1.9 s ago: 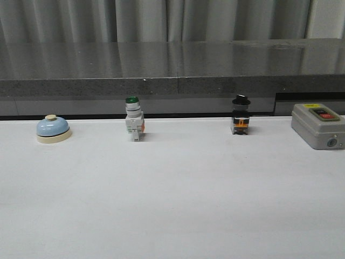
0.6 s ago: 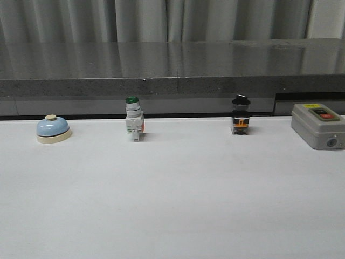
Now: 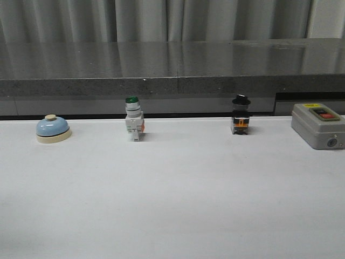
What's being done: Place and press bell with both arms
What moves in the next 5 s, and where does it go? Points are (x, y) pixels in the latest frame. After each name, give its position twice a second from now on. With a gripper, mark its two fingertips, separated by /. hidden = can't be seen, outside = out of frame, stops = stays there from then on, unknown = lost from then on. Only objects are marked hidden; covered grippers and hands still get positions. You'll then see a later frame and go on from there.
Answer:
blue bell with cream base: (53, 129) (53, 129) (53, 129) (53, 129) (52, 125) (61, 96) (120, 123) (165, 161) (166, 167) (167, 172) (168, 176)
robot's left gripper: outside outside/(16, 60) (28, 104)/(61, 103) (38, 131)/(69, 130) (42, 128)/(65, 127) (50, 98)/(74, 98) (108, 113)/(134, 115) (155, 159)/(182, 166) (155, 168)/(188, 177) (145, 108)/(149, 108) (22, 63)/(22, 63)

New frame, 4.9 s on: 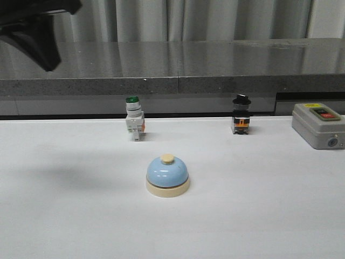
robot's left gripper: (51, 69)/(51, 69) outside outside stops
robot's right gripper: outside outside outside outside outside outside outside outside outside (286, 49)/(286, 49) (219, 92)/(219, 92)

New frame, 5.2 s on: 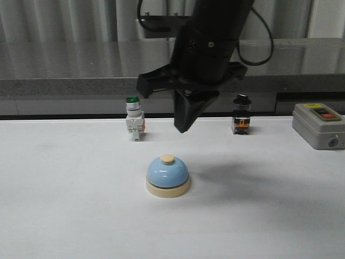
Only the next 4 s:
robot's right gripper: (201, 107)/(201, 107) (186, 138)/(186, 138) (204, 104)/(204, 104) (304, 73)/(304, 73) outside outside stops

